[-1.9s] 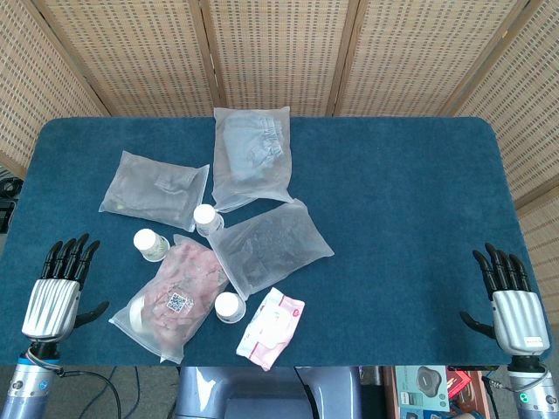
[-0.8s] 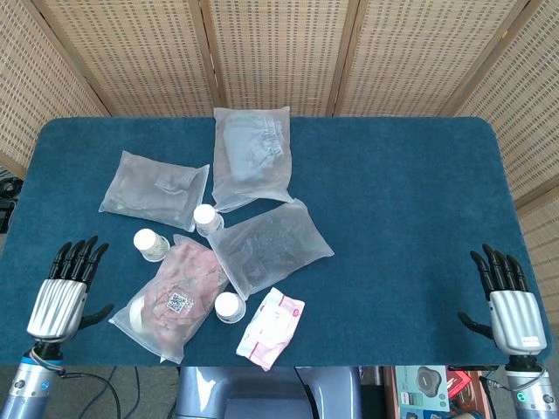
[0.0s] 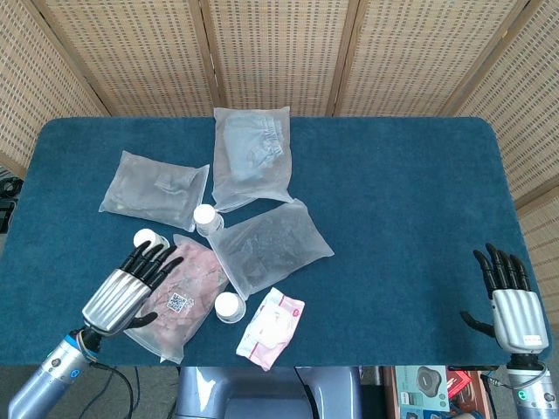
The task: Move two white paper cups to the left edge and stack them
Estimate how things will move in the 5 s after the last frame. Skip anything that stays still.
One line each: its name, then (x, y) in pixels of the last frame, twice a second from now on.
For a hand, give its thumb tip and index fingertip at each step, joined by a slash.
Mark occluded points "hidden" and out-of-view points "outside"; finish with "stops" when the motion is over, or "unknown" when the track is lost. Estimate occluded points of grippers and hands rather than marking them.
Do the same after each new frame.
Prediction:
white paper cup: (230, 307) (230, 307) (230, 307) (230, 307) (230, 307) (228, 311) (227, 303) (207, 273) (143, 244) (102, 241) (95, 243)
left robot hand: (156, 314)/(183, 258) (176, 313)/(209, 265) (193, 314)/(226, 273) (205, 316)/(239, 278) (209, 315)/(240, 282) (210, 315)/(237, 289) (207, 314)/(232, 284) (187, 289)/(206, 258) (120, 263)/(138, 228) (82, 260)/(95, 226) (79, 259)/(88, 228)
right robot hand: (461, 312)/(475, 251) (462, 312)/(476, 251) (465, 312)/(481, 250) (467, 310)/(484, 249) (469, 309)/(488, 248) (469, 310)/(488, 248) (469, 310)/(487, 248) (468, 311)/(486, 249) (466, 312)/(483, 250) stops

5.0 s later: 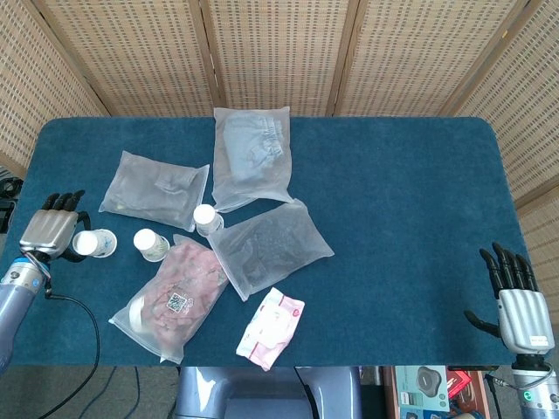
white paper cup: (95, 243) (109, 243) (119, 243) stops
left robot hand: (79, 259)/(88, 228) (96, 258)/(103, 228) (108, 256)/(113, 227) (112, 255)/(117, 223) (112, 253)/(118, 210) (119, 240)/(126, 189) (161, 234)/(175, 183) (194, 230)/(209, 183) (200, 232)/(213, 187) (204, 234)/(215, 195) (202, 235)/(210, 201)
right robot hand: (465, 312)/(481, 250) (465, 312)/(482, 250) (465, 311)/(482, 249) (465, 311)/(481, 250) (465, 311)/(482, 250) (463, 312)/(479, 250) (465, 312)/(483, 250) (469, 309)/(489, 248) (474, 307)/(496, 246) stops

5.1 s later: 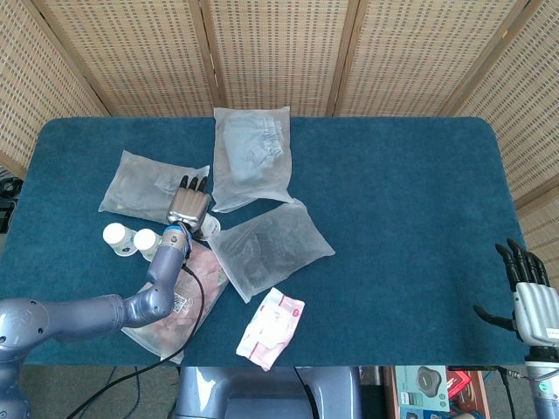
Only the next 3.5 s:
white paper cup: (204, 225) (211, 216) (171, 207) (123, 223) (119, 230) stops
left robot hand: (201, 236)/(209, 202) (208, 228)/(217, 196) (168, 221)/(176, 187) (119, 237)/(125, 206) (114, 244)/(120, 213) (118, 244)/(122, 215) (121, 244)/(128, 199) (124, 235)/(129, 181)

